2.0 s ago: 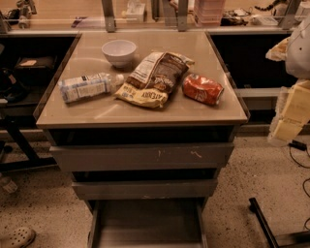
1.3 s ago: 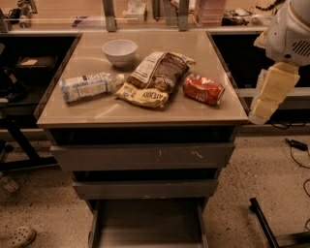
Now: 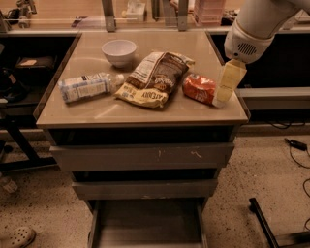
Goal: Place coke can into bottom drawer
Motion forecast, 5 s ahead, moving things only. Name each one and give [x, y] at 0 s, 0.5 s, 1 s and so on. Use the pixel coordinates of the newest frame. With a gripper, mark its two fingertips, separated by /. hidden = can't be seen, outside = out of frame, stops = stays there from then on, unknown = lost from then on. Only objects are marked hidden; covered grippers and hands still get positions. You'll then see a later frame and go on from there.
red coke can: [203, 90] [203, 90] [203, 90] [203, 90] [203, 90] [210, 88] [216, 95] [221, 116] [224, 123] [222, 154] [221, 194]
robot gripper with yellow fingers: [217, 105]/[227, 49] [206, 101]/[218, 53] [199, 103]/[213, 61] [199, 105]/[210, 71] [201, 102]/[207, 82] [209, 101]/[215, 81] [215, 108]/[221, 87] [219, 131]/[226, 109] [222, 139]/[229, 116] [220, 169]/[227, 148] [217, 207]/[224, 189]

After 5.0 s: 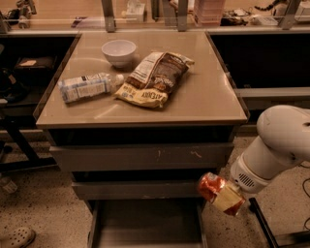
red coke can: [221, 194] [215, 202] [203, 219] [196, 224] [190, 228] [179, 230] [173, 236] [170, 237] [163, 237] [157, 235] [155, 234]
robot gripper with yellow fingers: [217, 207]/[224, 189] [211, 214]/[218, 197] [198, 230]/[203, 216] [191, 233]/[197, 221] [184, 236]/[190, 225] [172, 238]/[178, 227] [167, 243]/[171, 232] [164, 243]/[169, 233] [156, 241]/[160, 233] [150, 238]/[154, 231] [148, 236]/[152, 231]

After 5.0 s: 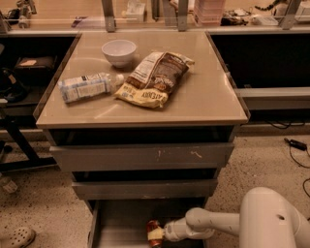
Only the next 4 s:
robot gripper with yellow fingers: [148, 236]/[152, 231] [148, 236]/[152, 231] [148, 236]/[152, 231] [144, 235]/[151, 229] [140, 234]/[150, 228] [141, 234]/[151, 228] [147, 228]/[155, 224] [154, 219]/[162, 218] [161, 210]/[169, 212]

